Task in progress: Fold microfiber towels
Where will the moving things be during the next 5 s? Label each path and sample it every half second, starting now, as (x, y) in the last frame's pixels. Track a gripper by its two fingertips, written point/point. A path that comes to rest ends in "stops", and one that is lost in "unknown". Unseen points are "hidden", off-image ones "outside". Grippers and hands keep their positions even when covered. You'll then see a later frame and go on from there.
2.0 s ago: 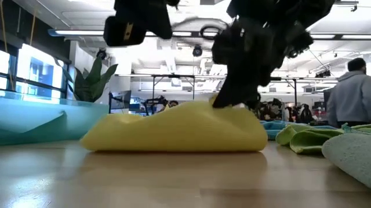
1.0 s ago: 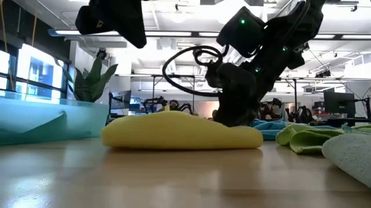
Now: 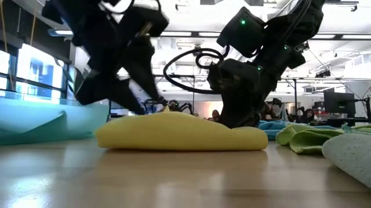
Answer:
translucent blue plastic bin: (38, 118) (38, 118) (38, 118) (38, 118) (36, 118) (33, 118) (30, 118) stops
robot's left gripper: (145, 115)/(158, 102) (149, 121)/(161, 113) (155, 125)/(167, 116) (157, 132)/(165, 126) (154, 124)/(154, 124) (134, 111)/(134, 111) (127, 115)/(129, 114) (136, 102)/(143, 99) (154, 32)/(154, 18) (167, 86)/(165, 88) (171, 100)/(169, 105)
robot's right gripper: (218, 144)/(218, 144) (217, 144)/(217, 144) (216, 144)/(216, 144) (216, 143)/(216, 143) (216, 143)/(216, 143) (215, 143)/(215, 143) (214, 139)/(215, 141) (224, 105)/(228, 114) (251, 105)/(239, 104) (241, 110)/(229, 106) (246, 120)/(233, 115)

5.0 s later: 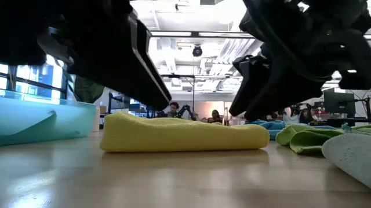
yellow microfiber towel: (182, 134) (182, 134) (182, 135) (181, 135) (181, 135) (179, 131) (172, 120) (147, 75) (82, 43) (57, 38) (44, 38)
robot's left gripper: (171, 100)/(169, 105) (191, 109)/(194, 116) (203, 125)/(209, 128) (203, 121)/(209, 133) (190, 133)/(195, 153) (184, 150)/(186, 161) (191, 139)/(191, 139) (167, 59)/(167, 59) (107, 23)/(107, 23) (82, 12)/(82, 12) (61, 13)/(61, 13)
robot's right gripper: (246, 120)/(233, 115) (245, 149)/(232, 138) (241, 153)/(229, 142) (242, 154)/(231, 144) (242, 154)/(231, 144) (240, 152)/(229, 142) (244, 81)/(234, 81) (265, 20)/(257, 30) (275, 36)/(266, 42) (282, 46)/(272, 50) (284, 48)/(273, 51)

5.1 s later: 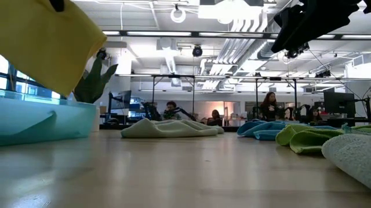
yellow microfiber towel: (42, 38) (33, 51) (24, 65) (15, 78) (19, 103) (20, 109) (20, 112) (20, 112) (21, 115) (21, 120) (21, 120)
robot's left gripper: (59, 12)/(59, 12) (49, 9)/(49, 9) (45, 25)/(45, 25) (31, 66)/(31, 66) (27, 90)/(27, 90) (20, 105)/(20, 105) (19, 109)/(14, 109) (38, 79)/(32, 77) (1, 117)/outside (24, 92)/(22, 93) (43, 105)/(40, 107)

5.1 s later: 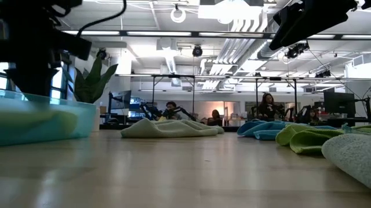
yellow microfiber towel: (21, 120) (36, 119) (41, 118) stops
translucent blue plastic bin: (29, 118) (41, 118) (46, 118) stops
robot's left gripper: (44, 110)/(42, 112) (78, 116)/(79, 119) (98, 72)/(98, 71) (141, 29)/(143, 22) (159, 9)/outside (165, 5)/outside (165, 5)/outside (162, 9)/outside (158, 15)/(162, 5) (149, 35)/(153, 29) (154, 47)/(157, 43)
robot's right gripper: (282, 45)/(271, 48) (282, 45)/(271, 48) (282, 45)/(271, 48) (282, 45)/(271, 48) (282, 45)/(271, 48) (282, 45)/(271, 48) (267, 49)/(255, 44) outside/(252, 0) (230, 28)/(234, 40) (211, 84)/(218, 89) (218, 113)/(220, 111)

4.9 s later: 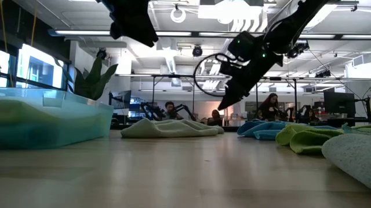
pale green microfiber towel: (170, 129) (170, 129) (170, 129) (168, 129) (168, 126) (186, 111) (211, 87) (225, 72) (223, 90) (223, 84) (225, 86)
robot's left gripper: (153, 46)/(157, 42) (148, 58)/(152, 54) (149, 58)/(153, 54) (148, 58)/(153, 54) (148, 58)/(153, 54) (149, 57)/(153, 54) (185, 10)/(186, 7) (191, 10)/(192, 6) outside outside outside
robot's right gripper: (217, 109)/(219, 108) (222, 118)/(223, 115) (212, 128)/(213, 125) (217, 133)/(216, 132) (213, 129)/(213, 129) (202, 67)/(202, 67) (220, 13)/(220, 13) outside outside outside outside

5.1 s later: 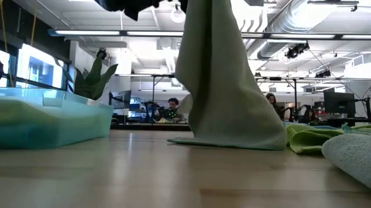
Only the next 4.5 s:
pale green microfiber towel: (225, 87) (224, 86) (223, 86) (217, 82) (211, 78) (160, 86) (126, 77) (81, 75) (34, 77) (33, 55)
robot's left gripper: outside outside (192, 12)/(184, 2) (187, 39)/(186, 37) (171, 26)/(171, 26) outside outside outside outside outside

